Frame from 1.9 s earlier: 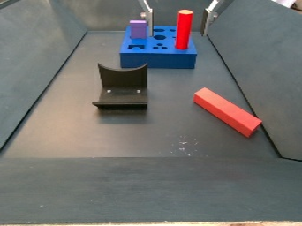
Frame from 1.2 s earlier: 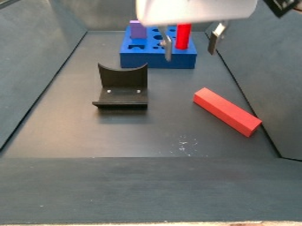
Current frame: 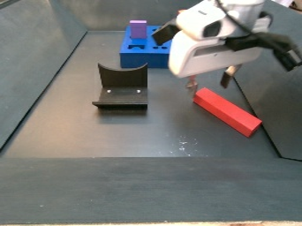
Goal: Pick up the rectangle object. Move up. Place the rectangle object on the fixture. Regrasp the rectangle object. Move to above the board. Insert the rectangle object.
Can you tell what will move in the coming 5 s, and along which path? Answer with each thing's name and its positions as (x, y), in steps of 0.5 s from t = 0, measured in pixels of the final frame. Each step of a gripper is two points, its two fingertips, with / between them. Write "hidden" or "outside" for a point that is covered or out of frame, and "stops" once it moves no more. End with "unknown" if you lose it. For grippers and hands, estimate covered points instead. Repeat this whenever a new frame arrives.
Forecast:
red rectangular block: (227, 112) (227, 112) (226, 113) (226, 114) (228, 112) (234, 96) (241, 79) (252, 56) (246, 34) (214, 30) (190, 27)
gripper: (194, 95)/(222, 86) (193, 106)/(219, 97) (200, 104)/(211, 100) (200, 104)/(212, 100) (202, 102)/(213, 98) (204, 87)/(217, 83) (208, 71)/(221, 68) (214, 49)/(228, 47) (210, 29)/(226, 28) (188, 23)/(206, 24) (171, 21)/(190, 22)

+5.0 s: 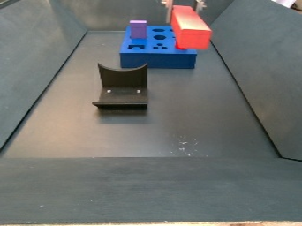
red rectangular block: (190, 27) (174, 27) (148, 31) (133, 32) (124, 33) (125, 46) (124, 68) (124, 72) stops
gripper: (171, 21)/(190, 22) (157, 20)/(174, 21) (138, 17)/(155, 18) (121, 15)/(138, 16) (116, 13)/(133, 13) (117, 22)/(133, 21) (118, 50)/(133, 50) (108, 50)/(141, 51) (103, 22)/(140, 22) outside outside

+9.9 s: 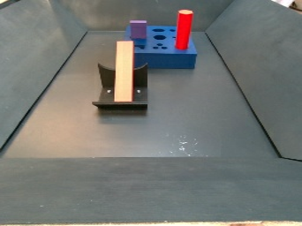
red rectangular block: (124, 72) (124, 72) (124, 72) (124, 70) (124, 57) (124, 44) (121, 20) (126, 4) hidden hidden hidden
gripper: outside outside (106, 26)/(143, 23) (106, 48)/(141, 45) (116, 54)/(131, 53) (112, 28)/(129, 25) outside outside outside outside outside

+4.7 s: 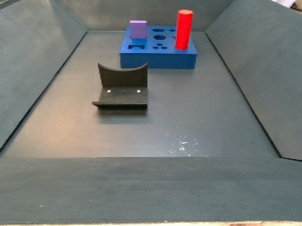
red rectangular block: hidden hidden hidden (160, 1) (155, 4) (154, 6) (153, 6) (150, 6) (146, 8) (142, 9) (139, 10)

